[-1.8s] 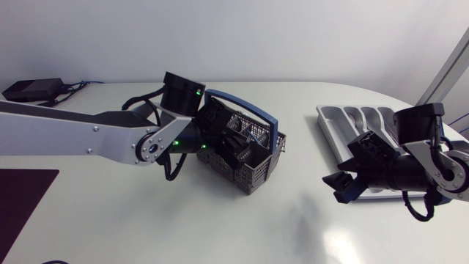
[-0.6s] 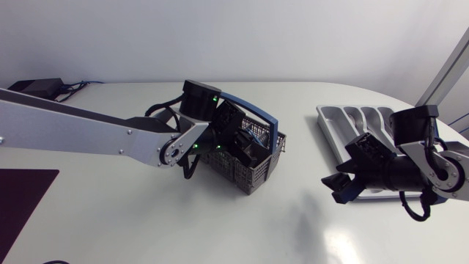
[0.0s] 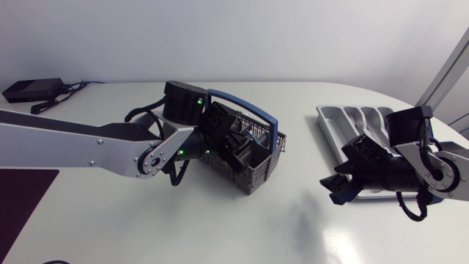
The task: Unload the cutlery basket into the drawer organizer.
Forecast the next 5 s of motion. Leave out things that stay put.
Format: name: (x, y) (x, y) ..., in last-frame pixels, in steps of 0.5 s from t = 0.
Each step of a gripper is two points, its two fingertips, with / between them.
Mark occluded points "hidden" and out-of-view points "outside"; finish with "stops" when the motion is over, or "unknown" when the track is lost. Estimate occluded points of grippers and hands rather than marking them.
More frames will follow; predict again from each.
white plastic spoon: hidden hidden hidden (240, 138) (221, 107) (243, 120) (272, 164) (279, 168) (283, 171) (282, 183) (319, 183)
robot's left gripper: (246, 136)/(249, 140) (249, 137)/(252, 141) (251, 133)/(253, 135) (248, 131)/(248, 132) (231, 86)/(232, 87) (256, 98)/(256, 99) (289, 147)/(289, 147) (299, 153)/(300, 153) (302, 144)/(303, 147) (291, 128)/(302, 141) (235, 126)/(248, 138)
robot's right gripper: (320, 184)/(335, 171) (319, 184)/(335, 172) (319, 184)/(334, 172) (319, 185)/(335, 173) (317, 186)/(333, 173) (318, 176)/(334, 160) (285, 197)/(294, 169) (269, 187)/(275, 166) (270, 175)/(272, 171) (269, 182)/(270, 180) (318, 169)/(319, 167)

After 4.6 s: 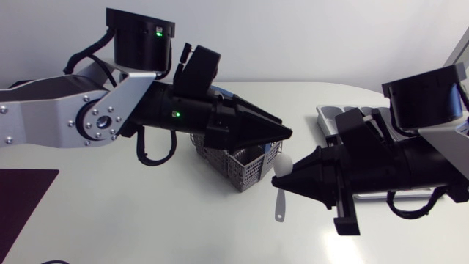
white plastic spoon: (281, 186) (328, 182) (375, 178) (422, 174) (412, 178) (403, 182) (402, 183) (402, 183) hidden hidden hidden
mint green plastic spoon: hidden hidden hidden (226, 148) (226, 148) (226, 148) (226, 148) (226, 148) (226, 148) (223, 131) (247, 138)
robot's left gripper: (284, 123)/(295, 135) (229, 124)/(242, 137) (215, 121)/(227, 140) (206, 122)/(218, 142) (205, 125)/(216, 146) (204, 126)/(214, 149) (214, 136)/(221, 159) (225, 132)/(229, 147) (223, 134)/(224, 138) (222, 114)/(222, 114) (239, 115)/(239, 116)
robot's right gripper: (271, 184)/(272, 182) (330, 168)/(331, 167) (382, 168)/(383, 167) (406, 171)/(407, 170) (408, 178)/(409, 176) (409, 184)/(425, 165) (375, 190)/(393, 167) (353, 195)/(370, 171) (347, 202)/(364, 176) (345, 206)/(362, 179) (328, 200)/(347, 171)

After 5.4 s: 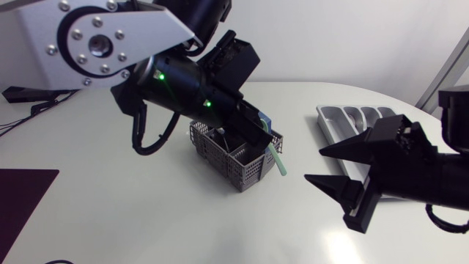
mint green plastic spoon: (273, 148) (277, 144) (278, 139) (277, 144) (299, 149) (348, 168) (392, 177) (414, 178) (413, 183) (408, 185) (408, 185)
robot's left gripper: (262, 128)/(263, 129) (269, 129)/(270, 129) (269, 124)/(269, 124) (266, 124)/(270, 125) (238, 81)/(262, 86) (195, 94)/(218, 103) (188, 104)/(210, 115) (191, 104)/(213, 116) (191, 107)/(212, 119) (190, 110)/(212, 122) (206, 113)/(227, 127)
robot's right gripper: (303, 179)/(319, 154) (268, 152)/(281, 136) (269, 143)/(272, 139) (270, 143)/(271, 141) (275, 155)/(276, 153) (340, 170)/(340, 168) (388, 177)/(388, 176) (401, 179)/(401, 178) (406, 186)/(406, 184) (409, 190)/(409, 163) (398, 177)/(403, 146)

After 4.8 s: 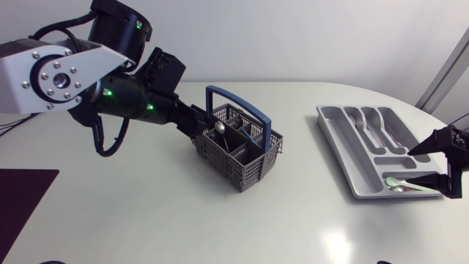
gray cutlery basket with blue handle: (236, 143) (236, 143) (236, 143) (236, 143) (235, 142) (230, 143) (226, 144) stops
blue chopstick: (251, 139) (251, 139) (251, 139) (251, 139) (253, 140) (241, 134) (217, 117) (196, 106) (232, 126) (262, 155) (268, 164)
blue chopstick: (250, 139) (250, 139) (250, 139) (250, 139) (252, 140) (237, 139) (207, 132) (205, 155) (167, 226) (140, 238) (140, 238)
metal spoon: (224, 138) (224, 138) (224, 138) (224, 138) (224, 138) (218, 139) (214, 139) (213, 139) (213, 139) hidden hidden
robot's left gripper: (192, 111)/(214, 124) (224, 123)/(243, 138) (242, 127)/(257, 139) (248, 129)/(256, 134) (254, 127)/(255, 128) (244, 126)/(245, 127) (214, 102)/(215, 103) (180, 81)/(180, 82) (216, 96)/(217, 97) (256, 125)/(256, 126) (265, 135)/(265, 135)
robot's right gripper: (404, 185)/(406, 157) (375, 188)/(380, 156) (343, 198)/(351, 164) (339, 201)/(347, 166) (335, 207)/(343, 171) (333, 208)/(341, 172) (325, 206)/(335, 167) (318, 201)/(332, 161) (308, 206)/(322, 164) (285, 172)/(303, 133) (270, 182)/(278, 159)

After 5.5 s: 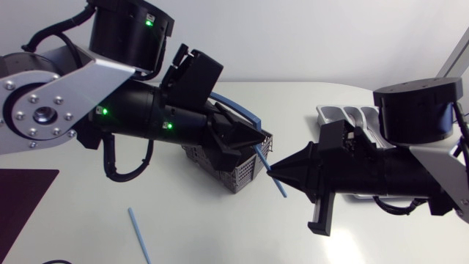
blue chopstick: (270, 169) (270, 170) (327, 147) (360, 141) (360, 152) (350, 166) stops
blue chopstick: (140, 238) (140, 238) (140, 238) (140, 238) (140, 238) (140, 238) (140, 238) (140, 238) (144, 238) (186, 209) (228, 181)
robot's left gripper: (266, 139)/(267, 139) (258, 110)/(274, 121) (193, 97)/(212, 114) (160, 148)/(167, 175) (158, 185)/(152, 220) (149, 195)/(135, 228) (146, 202)/(127, 233) (143, 214)/(119, 240) (147, 213)/(120, 236) (155, 227)/(130, 255) (199, 188)/(188, 223)
robot's right gripper: (266, 175)/(267, 171) (268, 177)/(268, 177) (325, 154)/(325, 154) (366, 142)/(366, 142) (358, 154)/(358, 154) (347, 158)/(352, 157) (334, 158)/(353, 154) (329, 157)/(350, 152) (329, 157)/(350, 151) (329, 160)/(351, 154) (321, 156)/(343, 147)

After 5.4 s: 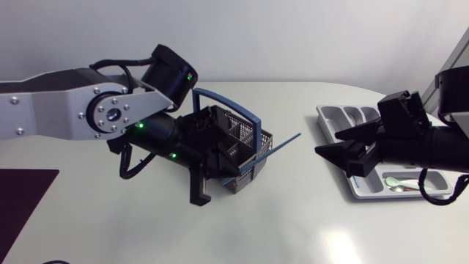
blue chopstick: (262, 158) (301, 123) (311, 116) (310, 114) (329, 120) (362, 135) (362, 148) (352, 160) stops
robot's left gripper: (241, 173)/(241, 175) (283, 150)/(283, 151) (296, 144)/(297, 145) (299, 145)/(300, 146) (276, 117)/(277, 118) (206, 100)/(224, 117) (186, 113)/(203, 125) (188, 129)/(203, 139) (201, 120)/(217, 127) (207, 125)/(222, 132) (211, 124)/(223, 128)
robot's right gripper: (313, 151)/(334, 137) (291, 156)/(307, 138) (290, 136)/(299, 128) (292, 129)/(292, 128) (313, 131)/(314, 130) (353, 146)/(354, 146) (357, 158)/(357, 157) (350, 160)/(366, 157) (335, 145)/(359, 138) (314, 143)/(337, 134) (312, 145)/(336, 136)

